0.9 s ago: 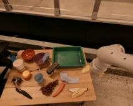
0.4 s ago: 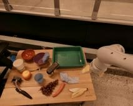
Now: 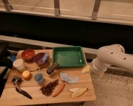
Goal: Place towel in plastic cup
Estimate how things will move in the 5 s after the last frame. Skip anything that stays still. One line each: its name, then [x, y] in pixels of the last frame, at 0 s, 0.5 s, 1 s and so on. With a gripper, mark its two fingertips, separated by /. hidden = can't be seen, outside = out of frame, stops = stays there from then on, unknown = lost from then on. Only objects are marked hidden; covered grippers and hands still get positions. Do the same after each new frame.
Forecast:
light blue towel: [69, 79] [69, 79] [69, 79] [69, 79] [69, 79] [69, 79] [69, 79] [69, 79] [70, 79] [68, 79] [66, 77]
robot's right gripper: [85, 73]/[101, 75] [85, 73]/[101, 75] [85, 73]/[101, 75] [83, 73]/[99, 75] [70, 73]/[85, 71] [64, 72]/[78, 70] [62, 74]/[76, 72] [61, 77]/[74, 76] [60, 79]/[73, 79] [64, 80]/[69, 80] [65, 78]/[66, 78]

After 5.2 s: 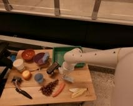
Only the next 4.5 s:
light blue towel: [66, 76] [58, 73] [51, 71] [44, 68] [38, 73] [35, 76] [37, 77] [38, 77] stops
robot's right gripper: [65, 75]/[66, 75] [59, 70]/[59, 69] [56, 69]/[57, 69] [45, 69]/[46, 69] [33, 74]/[34, 74] [37, 76]/[40, 75] [37, 77]/[47, 72] [31, 79]/[45, 73] [32, 75]/[46, 69] [45, 61]/[59, 57]

